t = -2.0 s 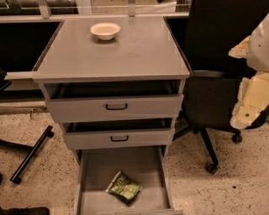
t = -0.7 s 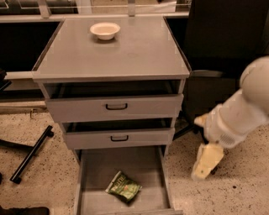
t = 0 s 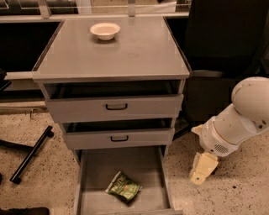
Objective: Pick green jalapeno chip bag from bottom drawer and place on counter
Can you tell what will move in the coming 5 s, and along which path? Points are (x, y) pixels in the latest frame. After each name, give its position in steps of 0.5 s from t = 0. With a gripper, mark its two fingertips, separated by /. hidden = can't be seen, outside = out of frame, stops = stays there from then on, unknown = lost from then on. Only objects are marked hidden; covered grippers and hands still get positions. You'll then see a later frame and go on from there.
robot gripper: (194, 183)/(192, 130) (176, 186)/(178, 138) (150, 193)/(158, 151) (147, 191)/(156, 152) (144, 190)/(154, 154) (141, 186)/(154, 154) (139, 178)/(156, 151) (137, 182)/(153, 156) (134, 184)/(151, 159) (130, 192)/(145, 165) (123, 199)/(138, 172)

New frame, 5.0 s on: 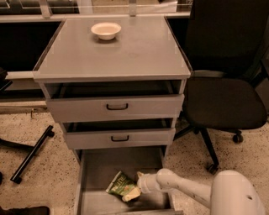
green jalapeno chip bag: (124, 187) (122, 188) (119, 192) (118, 193) (119, 193) (123, 179) (129, 156) (129, 156) (129, 147) (124, 127) (122, 112)
robot gripper: (123, 199)/(138, 172) (121, 203)/(131, 179) (118, 202)/(124, 187) (120, 197)/(122, 191) (121, 194)/(122, 191) (126, 178)/(126, 174) (132, 153)/(132, 149) (132, 152)/(132, 148) (132, 143)/(132, 139) (127, 121)/(128, 117) (124, 105)/(124, 101)

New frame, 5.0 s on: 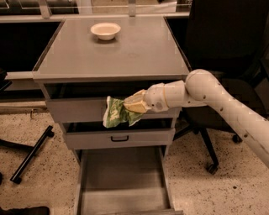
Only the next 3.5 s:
green jalapeno chip bag: (122, 112) (112, 87) (103, 62) (97, 48) (98, 54) (100, 56) stops
robot gripper: (124, 105)/(124, 101) (113, 79)/(112, 73) (103, 52)/(100, 46) (95, 37)/(93, 31) (95, 45)/(95, 39) (99, 51)/(100, 46) (101, 53)/(101, 48) (100, 57)/(102, 46)

